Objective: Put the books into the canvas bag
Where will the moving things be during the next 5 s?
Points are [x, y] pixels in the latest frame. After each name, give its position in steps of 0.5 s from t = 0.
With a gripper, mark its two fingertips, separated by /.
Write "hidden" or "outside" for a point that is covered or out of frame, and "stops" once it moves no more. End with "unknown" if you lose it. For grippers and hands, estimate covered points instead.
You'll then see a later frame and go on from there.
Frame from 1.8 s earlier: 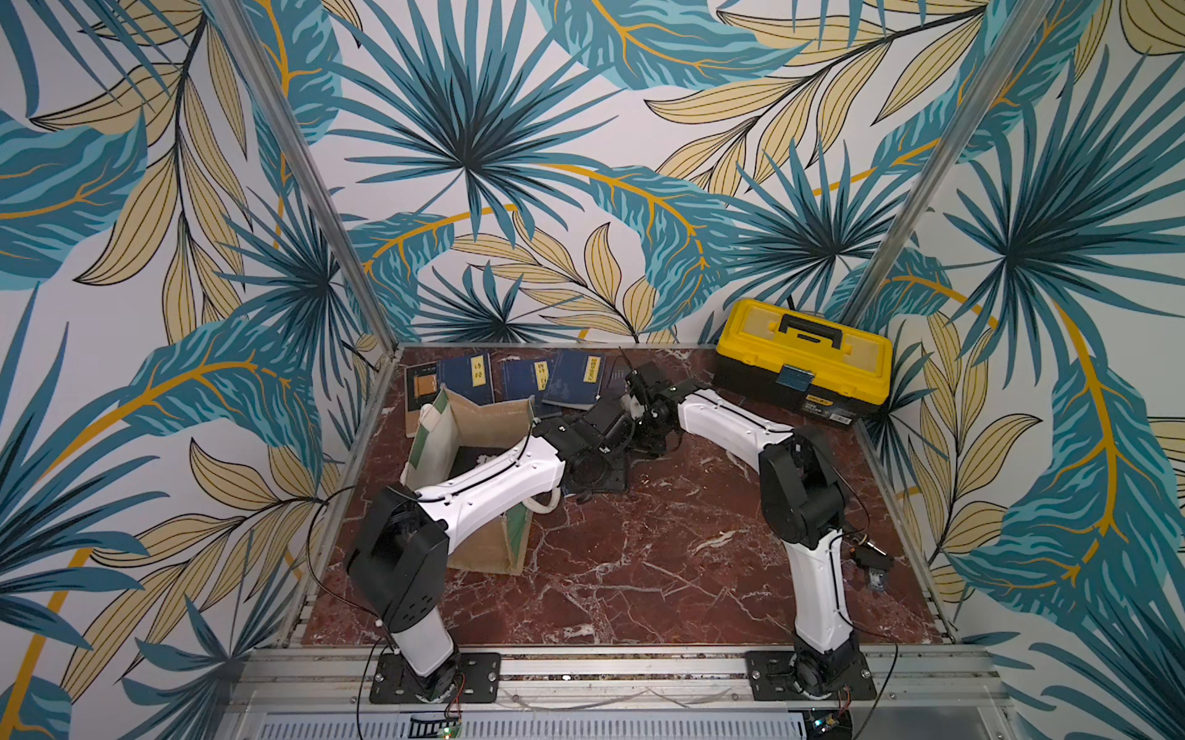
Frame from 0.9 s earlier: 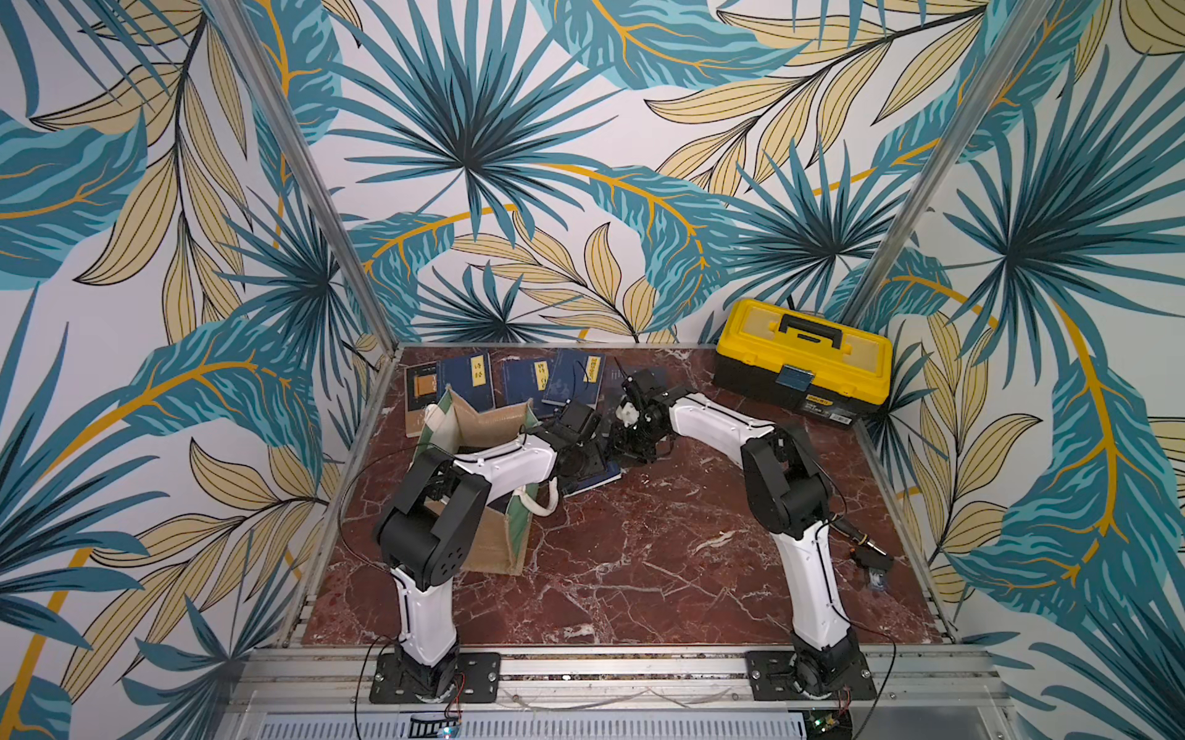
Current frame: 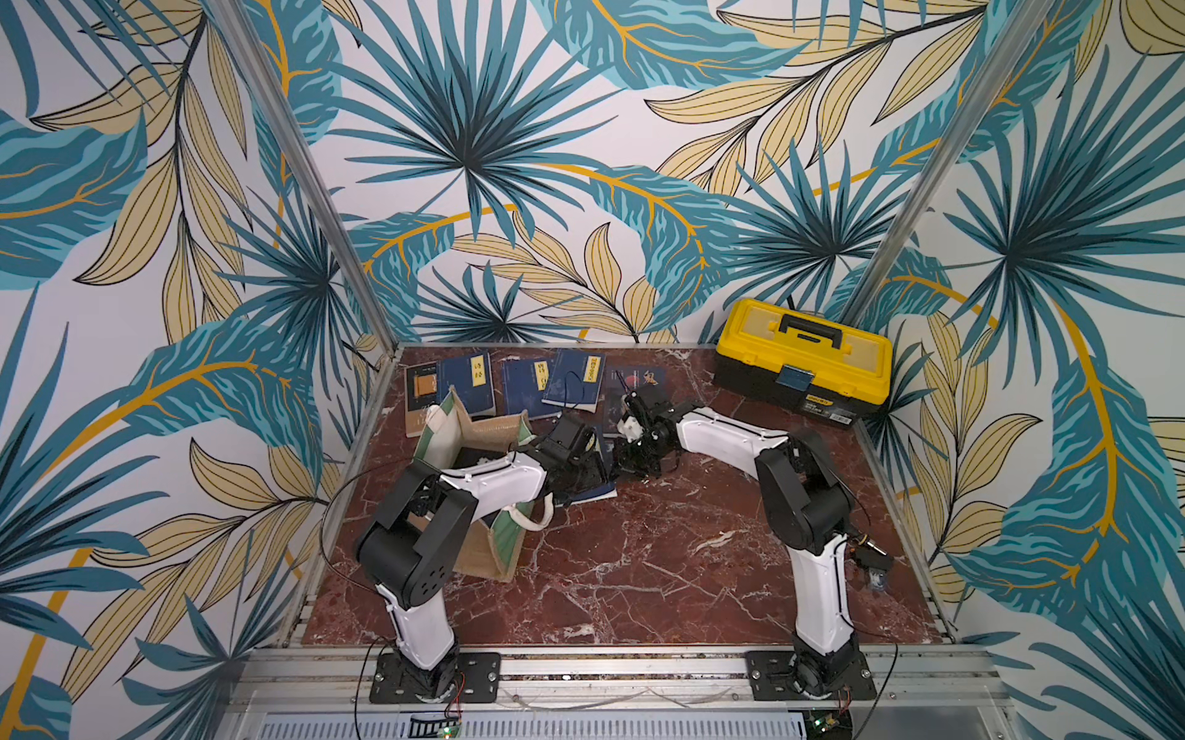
blue book with yellow label: [587, 468] [611, 498] [625, 506] [628, 503] [633, 505] [641, 459] [645, 431] [652, 421] [635, 416] [607, 414] [554, 414]
robot's left gripper: [580, 484]/[605, 474] [581, 499]/[608, 490] [587, 509]/[613, 498] [597, 509]/[616, 499] [602, 510]/[623, 500] [608, 474]/[633, 463] [614, 450]/[642, 441] [625, 439]/[639, 431] [624, 424]/[631, 421] [611, 429]/[613, 429] [498, 420]/[503, 421]
robot's right gripper: [611, 479]/[612, 479] [642, 514]/[645, 515] [641, 510]/[661, 516] [652, 511]/[656, 513] [661, 507]/[661, 507] [668, 457]/[669, 457] [674, 425]/[675, 425] [676, 420]/[677, 420] [671, 420]/[672, 420] [656, 421]/[667, 425] [581, 428]/[600, 433]

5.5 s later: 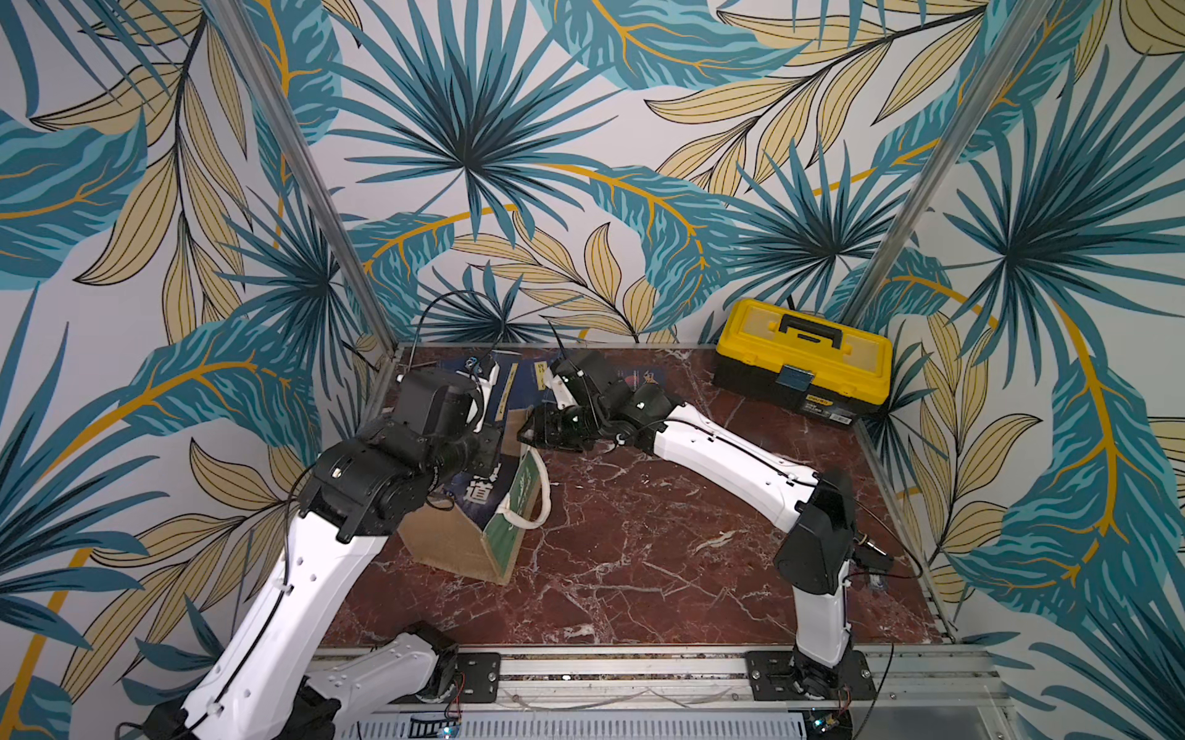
blue book with yellow label: [498, 414] [496, 454] [496, 466] [492, 470] [491, 474] [489, 485] [489, 485] [489, 485] hidden hidden hidden
robot's left gripper: [483, 425]/[488, 426] [488, 456]/[492, 457] [494, 478]/[498, 479] [505, 490]/[509, 490] [479, 482]/[502, 480] [434, 457]/[469, 456] [482, 424]/[515, 422] [609, 409]/[642, 417] [627, 413]/[658, 418] [606, 416]/[633, 416] [603, 418]/[628, 415]
robot's right gripper: [519, 436]/[538, 439] [535, 439]/[536, 439] [547, 433]/[547, 433] [546, 433]/[546, 433] [545, 433]/[545, 433] [539, 429]/[550, 431] [592, 398]/[615, 401] [689, 423]/[723, 431] [674, 415]/[697, 425] [662, 404]/[683, 414] [656, 410]/[672, 418]

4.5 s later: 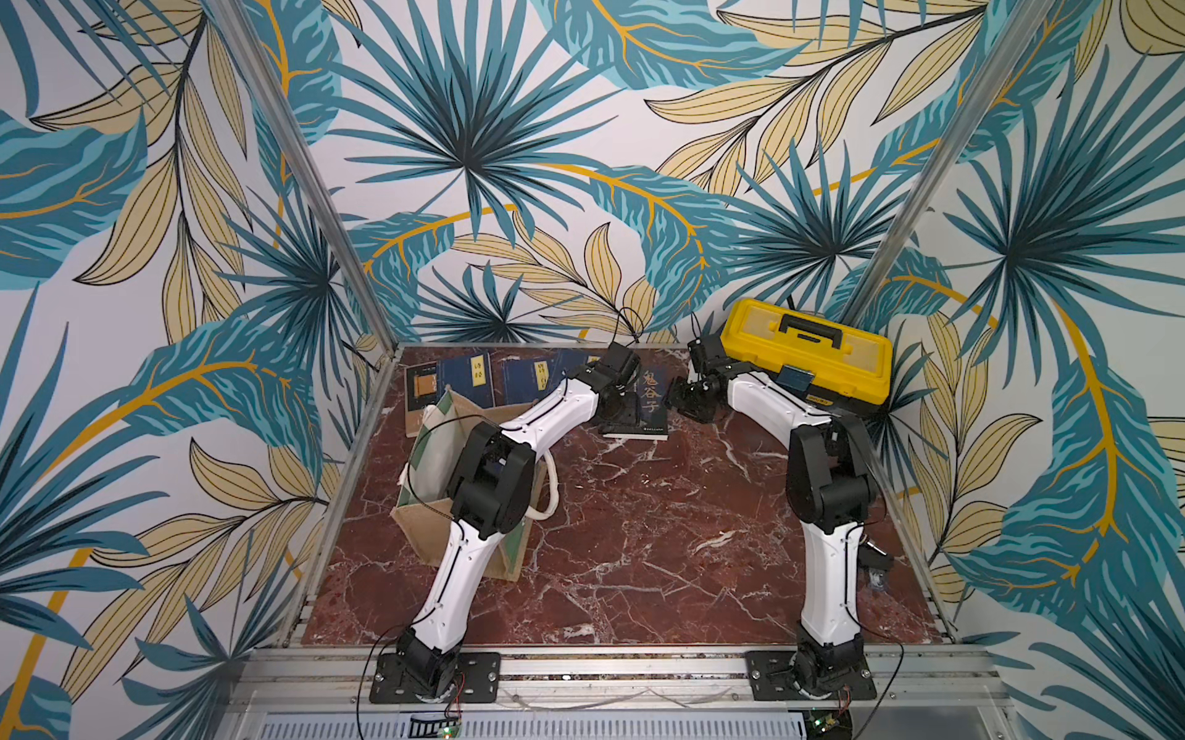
dark book with portrait cover: [635, 400] [635, 400] [641, 417] [648, 446] [651, 480] [650, 487] [645, 485] [644, 485] [644, 485] [645, 483] [649, 474]
robot's left gripper: [608, 417]/[634, 417] [603, 418]/[628, 415] [610, 427]/[625, 425] [618, 471]/[632, 471] [624, 514]/[647, 515] [611, 507]/[635, 501] [621, 504]/[644, 495] [620, 502]/[643, 493] [601, 506]/[623, 495] [612, 505]/[629, 497] [634, 498]/[644, 493]
robot's right gripper: [662, 404]/[684, 413] [657, 410]/[673, 418] [663, 420]/[669, 424] [673, 472]/[680, 475] [679, 513]/[689, 517] [676, 504]/[685, 506] [675, 504]/[679, 505] stops

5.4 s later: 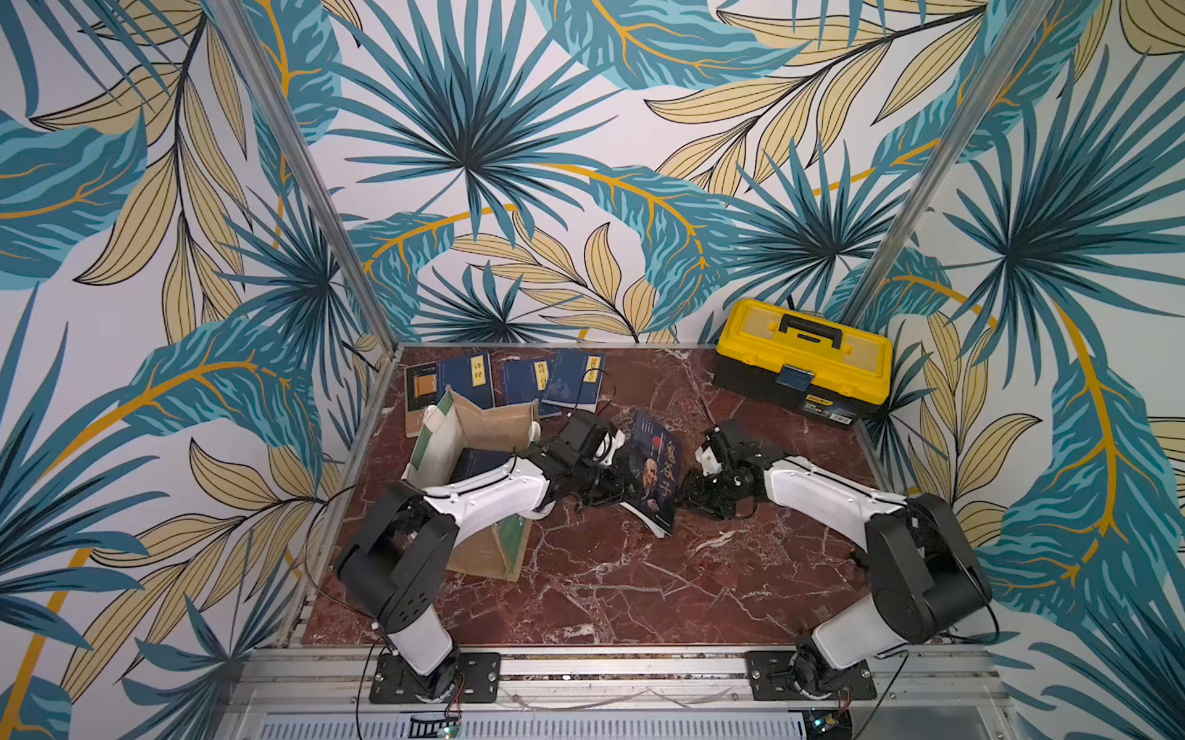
blue book with yellow label: [489, 481] [489, 481] [489, 481] [494, 483] [570, 489] [650, 495] hidden hidden hidden hidden hidden
dark book with portrait cover: [650, 470] [596, 394] [413, 385] [405, 402] [516, 415] [635, 427] [657, 442] [667, 459] [668, 474] [664, 481] [657, 482]
tan and green canvas bag: [470, 488] [470, 488] [474, 488] [484, 494] [559, 497] [637, 501] [645, 498] stops
robot's left gripper: [639, 493]/[644, 492] [582, 436]/[588, 437] [426, 442]/[434, 442] [421, 462]/[429, 462] [552, 455]/[559, 456] [614, 468]/[620, 470] [645, 482]/[653, 484] [643, 502]/[651, 504] [641, 513]/[649, 515] [664, 523]/[671, 524] [648, 519]/[666, 519]
robot's right gripper: [674, 504]/[689, 511] [655, 449]/[672, 455] [522, 442]/[546, 443] [548, 454]/[548, 454] [656, 458]/[657, 458] [677, 458]/[695, 461] [702, 478]/[714, 480] stops

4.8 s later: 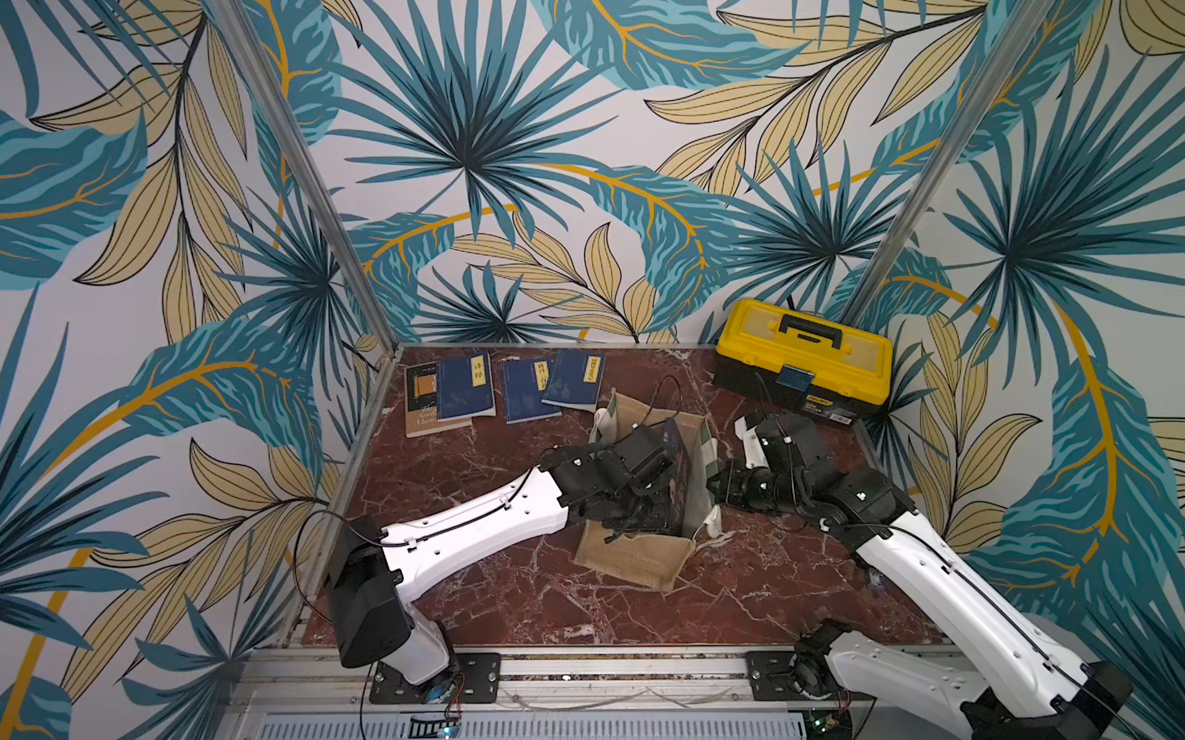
dark book with portrait cover: [659, 481] [653, 485] [647, 489] [645, 489] [653, 482] [685, 478] [722, 474] stops
tan and green canvas bag: [646, 496] [645, 496] [644, 496] [644, 496] [664, 494] [697, 489] [733, 483] stops
robot's left gripper: [656, 521]/[667, 521] [624, 498]/[649, 498] [659, 474]/[688, 481] [603, 464]/[630, 467] [596, 454]/[625, 456] [672, 447]/[696, 452] [592, 387]/[625, 390] [531, 388]/[558, 380] [548, 386]/[569, 375] [539, 393]/[557, 379] [557, 395]/[565, 386]
robot's right gripper: [709, 484]/[709, 484] [709, 483]/[709, 483] [706, 481]/[706, 481] [706, 479]/[706, 479] [728, 463]/[728, 463] [780, 433]/[794, 435] [697, 394]/[715, 394] [598, 396]/[621, 395] [597, 390]/[617, 394] [591, 383]/[606, 389] [597, 394]/[603, 396]

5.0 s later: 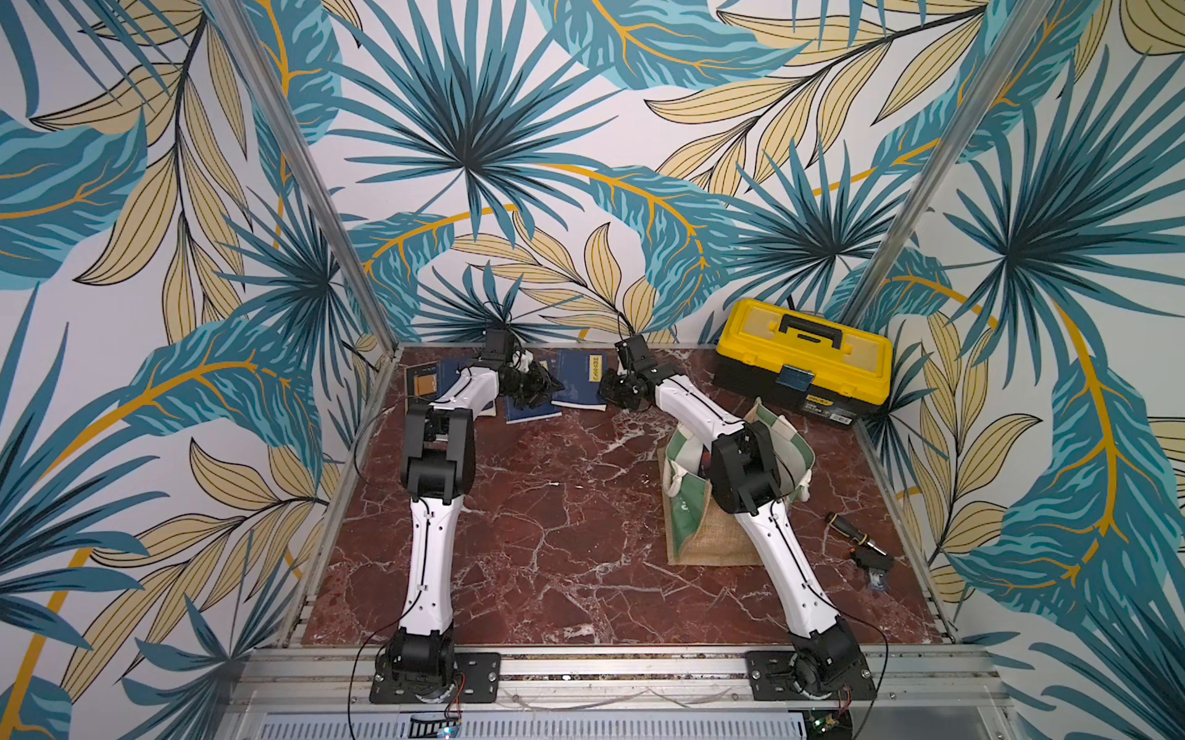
blue book with yellow label: [580, 379] [578, 387] [568, 382] [559, 377] [558, 381] [563, 390] [587, 398] [695, 393] [754, 428] [749, 465] [736, 470]
robot's left gripper: [557, 395]/[565, 386] [569, 396]/[570, 394] [550, 364]/[552, 362] [535, 386]/[538, 386] [541, 424]/[543, 424] [544, 428]/[545, 428] [545, 432]/[549, 431] [572, 442]/[586, 437] [651, 456]/[676, 454] [675, 457]/[697, 455] [679, 461]/[698, 458]
robot's right gripper: [597, 394]/[603, 396] [593, 407]/[600, 409] [576, 370]/[597, 371] [610, 396]/[636, 394] [592, 393]/[615, 394] [574, 387]/[582, 395] [597, 398]/[599, 399] [704, 383]/[707, 383] [773, 421]/[777, 421] [748, 463]/[752, 462] [730, 467]/[734, 467]

